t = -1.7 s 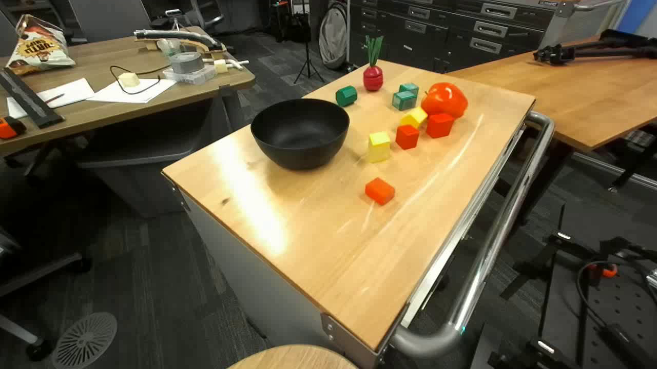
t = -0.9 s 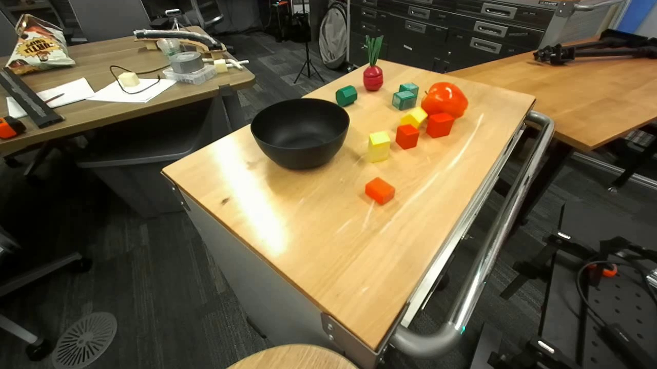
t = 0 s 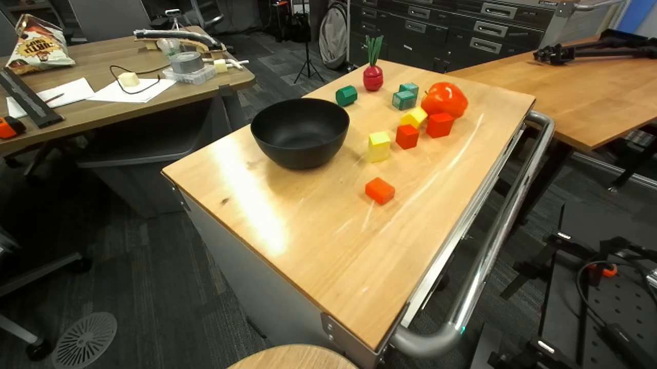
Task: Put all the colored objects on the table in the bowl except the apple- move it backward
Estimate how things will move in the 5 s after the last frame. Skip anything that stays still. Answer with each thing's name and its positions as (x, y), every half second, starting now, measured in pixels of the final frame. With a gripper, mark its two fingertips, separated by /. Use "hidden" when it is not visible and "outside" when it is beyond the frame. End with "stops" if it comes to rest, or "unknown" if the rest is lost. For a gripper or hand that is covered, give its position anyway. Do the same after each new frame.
yellow rectangular block: (379, 147) (379, 147) (379, 147) (379, 147) (379, 147) (379, 147) (379, 147) (379, 147) (379, 147) (375, 139) (354, 109)
gripper: outside outside (583, 17)/(586, 39) (492, 12)/(464, 26) (457, 68)/(420, 93) (404, 126)/(360, 145) (400, 129)/(357, 150) (409, 125)/(367, 143) (394, 145)/(361, 154) (381, 151)/(365, 156) (358, 119)/(341, 123)

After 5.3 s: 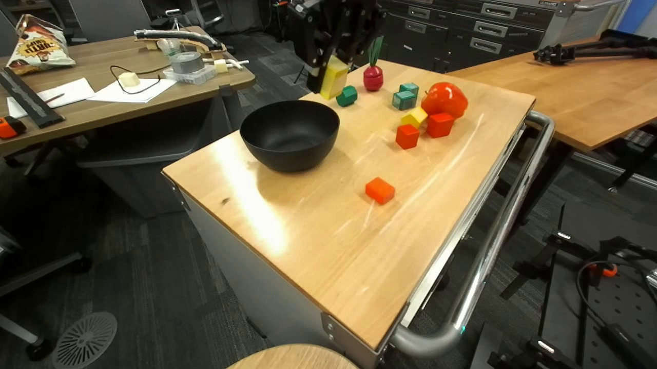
yellow rectangular block: (333, 78) (307, 101) (304, 130) (312, 141) stops
orange rectangular block: (380, 191) (380, 191) (380, 191) (380, 191) (380, 191) (380, 191) (380, 191) (380, 191) (380, 191) (381, 186) (372, 151)
gripper: (333, 87)/(315, 92) (308, 107)/(290, 113) (307, 137)/(290, 140) (333, 131)/(296, 138) (380, 81)/(334, 86) (467, 142)/(431, 163) (437, 141)/(402, 163) (426, 166)/(393, 191) (414, 178)/(383, 204) (400, 188)/(385, 201) (389, 169)/(379, 179)

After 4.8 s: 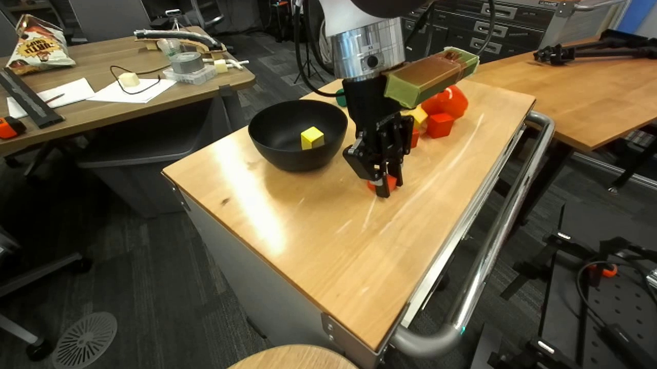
orange rectangular block: (382, 182) (355, 104) (287, 27) (286, 87) (284, 147) stops
gripper: (396, 186)/(385, 196) (371, 105)/(360, 118) (304, 37)/(289, 45) (297, 109)/(285, 117) (311, 132)/(291, 144) (350, 75)/(312, 95) (344, 74)/(300, 94) (365, 25)/(320, 40) (354, 26)/(316, 47) (354, 32)/(317, 53) (355, 34)/(318, 55)

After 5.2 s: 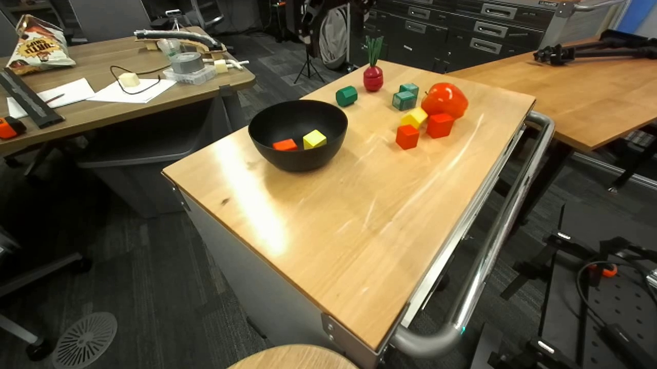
green cylinder block: (346, 96) (346, 96) (346, 96) (346, 96) (346, 96) (346, 96) (346, 96) (345, 96) (336, 84) (311, 58) (298, 92)
gripper: (356, 37)/(314, 55) (369, 28)/(328, 41) (365, 41)/(330, 57) (356, 49)/(326, 64) (357, 54)/(328, 69) (359, 65)/(331, 80) (364, 83)/(337, 95) (358, 91)/(338, 98) (345, 87)/(331, 89) (319, 47)/(302, 50) (300, 90)/(281, 96)

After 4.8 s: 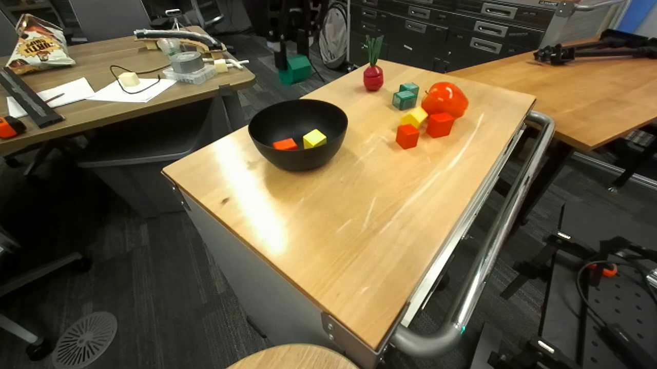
green cylinder block: (295, 70) (303, 126) (304, 132) (304, 133) (304, 133) (304, 133) (304, 133) (304, 133) (304, 133) (304, 133) (310, 136)
toy radish with green leaves: (373, 70) (373, 70) (373, 70) (372, 70) (372, 70) (372, 70) (364, 71) (345, 77) (320, 85) (296, 93) (289, 112)
gripper: (303, 65)/(284, 70) (307, 104)/(283, 112) (352, 24)/(313, 27) (388, 14)/(351, 15) (384, 46)/(348, 48) (377, 63)/(359, 64) (369, 64)/(368, 64) (343, 47)/(343, 47) (293, 16)/(293, 16) (298, 78)/(298, 78) (301, 88)/(295, 91)

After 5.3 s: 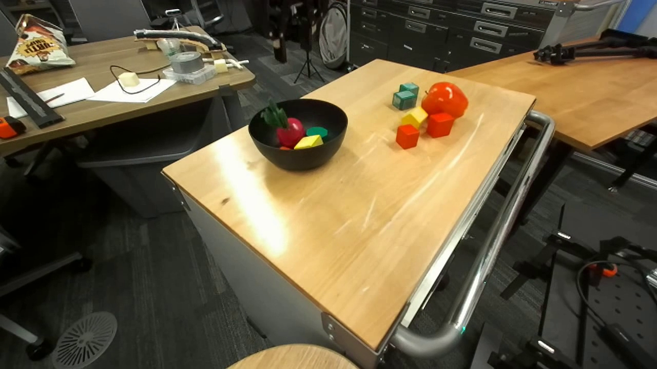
gripper: (305, 51)/(283, 61) outside outside/(348, 14) (382, 18)/(357, 32) (398, 50)/(376, 66) (440, 101)/(416, 119) (415, 119)/(380, 130) (403, 127)/(363, 141) (412, 116)/(372, 131) (423, 126)/(384, 140) (411, 141)/(395, 145)

